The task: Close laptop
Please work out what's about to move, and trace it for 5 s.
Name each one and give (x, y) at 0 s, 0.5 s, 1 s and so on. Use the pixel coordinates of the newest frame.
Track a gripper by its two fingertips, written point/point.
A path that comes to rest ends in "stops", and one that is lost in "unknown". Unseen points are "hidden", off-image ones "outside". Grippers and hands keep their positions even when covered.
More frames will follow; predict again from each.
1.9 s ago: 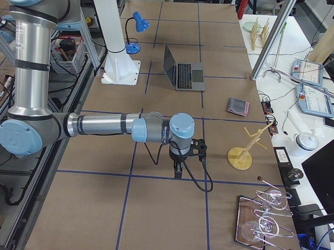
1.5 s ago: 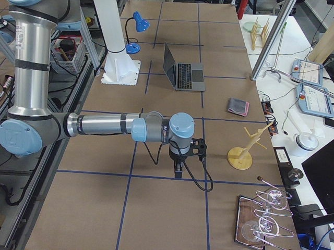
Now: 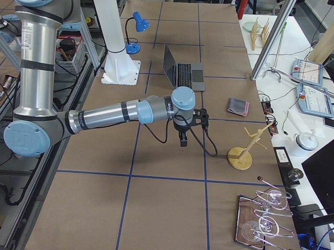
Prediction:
robot's left gripper: (192, 0)/(189, 4) (186, 9)/(184, 13) (180, 18)/(178, 22) (173, 30)/(171, 32) (166, 40)/(165, 40) (162, 42)/(162, 42) (159, 44)/(159, 44) (159, 46)/(159, 46) stops
robot's right gripper: (181, 126)/(183, 142) (181, 105)/(181, 121) (175, 93)/(174, 106) (165, 86)/(164, 93) (154, 81)/(154, 85) (149, 79)/(149, 80) (149, 73)/(149, 73) (152, 68)/(152, 68) (155, 68)/(155, 68) (159, 70)/(159, 70) (161, 70)/(161, 70)

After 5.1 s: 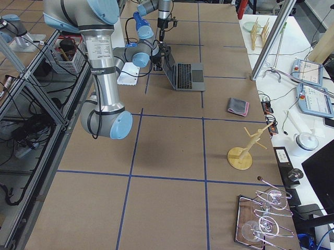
grey laptop: (184, 73) (185, 73) (186, 73) (188, 73) (188, 73) (189, 74) (189, 74) stops
robot's left gripper: (161, 47)/(161, 47) (166, 45)/(166, 45) (171, 45)/(171, 45) (176, 46)/(176, 46) (181, 47)/(181, 47) (185, 48)/(185, 49) (189, 53)/(189, 53) (194, 60)/(194, 60) (197, 65)/(197, 65) (199, 62)/(199, 63) (202, 45)/(203, 50)
robot's right gripper: (161, 70)/(161, 71) (165, 70)/(165, 70) (168, 70)/(168, 70) (174, 70)/(174, 70) (182, 71)/(182, 71) (188, 73)/(188, 73) (194, 77)/(194, 77) (197, 84)/(197, 84) (199, 85)/(199, 85) (200, 80)/(200, 81) (204, 88)/(204, 96)

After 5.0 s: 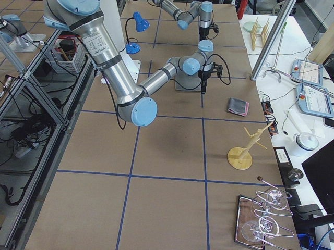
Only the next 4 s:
robot's left gripper: (201, 48)/(203, 52) (204, 22)/(204, 27) outside/(196, 4) outside stops
robot's right gripper: (204, 87)/(203, 94) (203, 113)/(206, 125) (189, 150)/(193, 167) (177, 164)/(179, 182) (177, 166)/(178, 184) (177, 164)/(179, 182) stops

